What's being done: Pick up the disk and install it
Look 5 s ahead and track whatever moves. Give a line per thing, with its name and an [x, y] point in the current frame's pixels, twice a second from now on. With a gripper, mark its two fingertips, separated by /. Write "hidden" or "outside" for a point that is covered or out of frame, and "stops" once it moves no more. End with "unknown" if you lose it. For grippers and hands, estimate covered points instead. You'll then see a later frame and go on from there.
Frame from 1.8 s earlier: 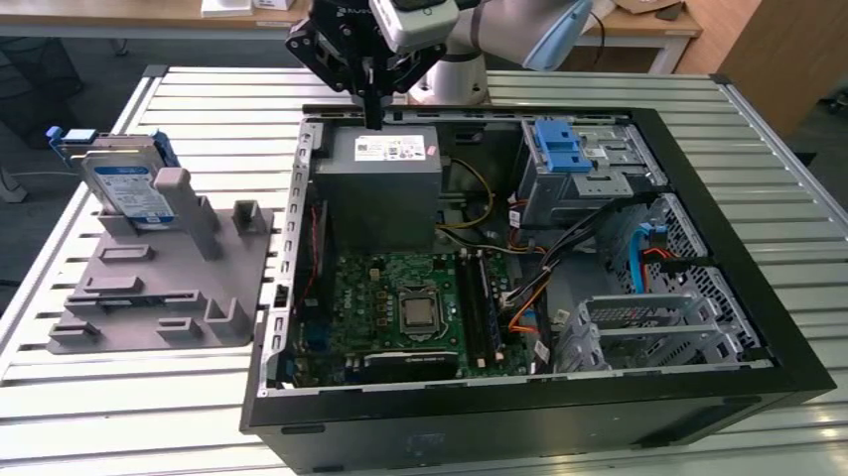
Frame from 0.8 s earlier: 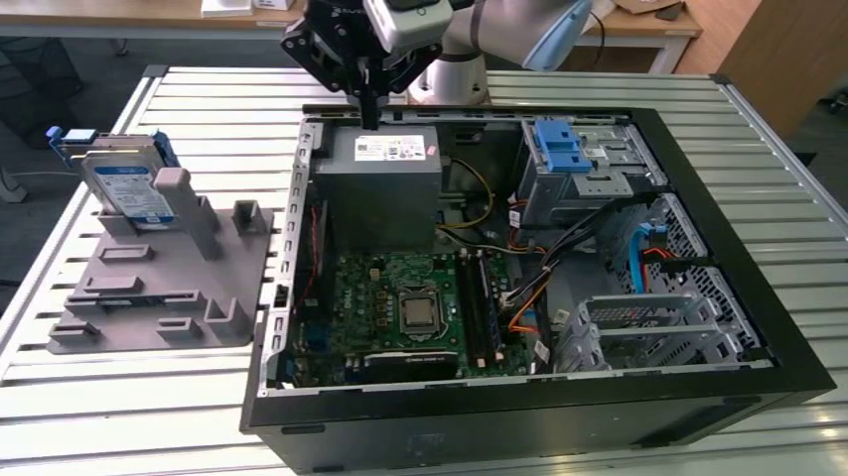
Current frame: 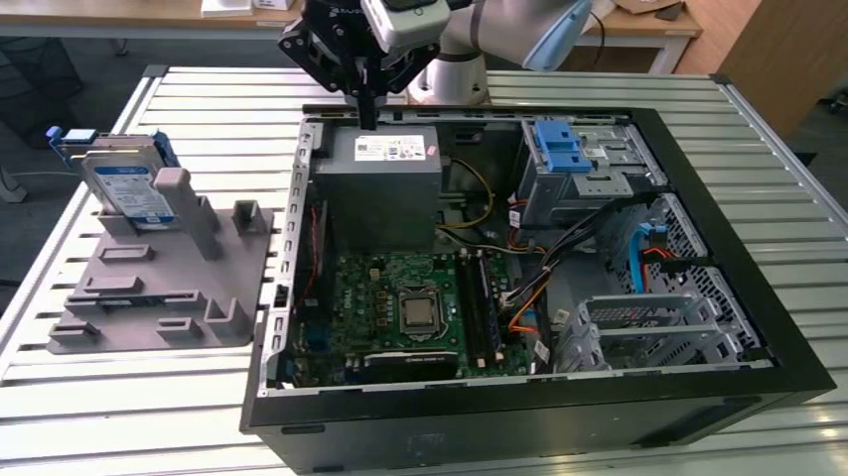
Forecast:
gripper: [372, 128]/[372, 128] [371, 128]/[370, 128] [369, 128]/[368, 128] [366, 128]/[366, 128] [364, 128]/[363, 128] [362, 128]/[361, 128] stops

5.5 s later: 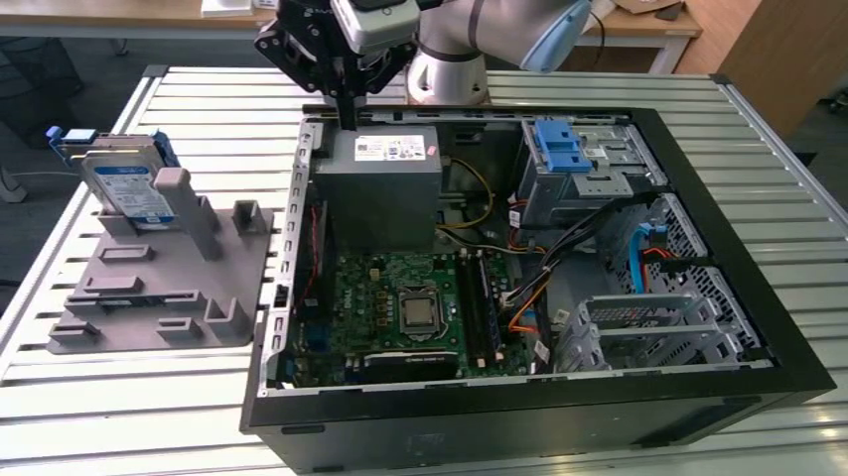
gripper: [353, 128]/[353, 128] [350, 129]/[349, 129] [345, 131]/[344, 131] [338, 133]/[338, 133] [335, 134]/[335, 134] [334, 134]/[333, 134] [331, 134]/[331, 134] [329, 134]/[329, 134] [325, 134]/[324, 134] [315, 134]/[314, 134] [305, 134]/[305, 134]

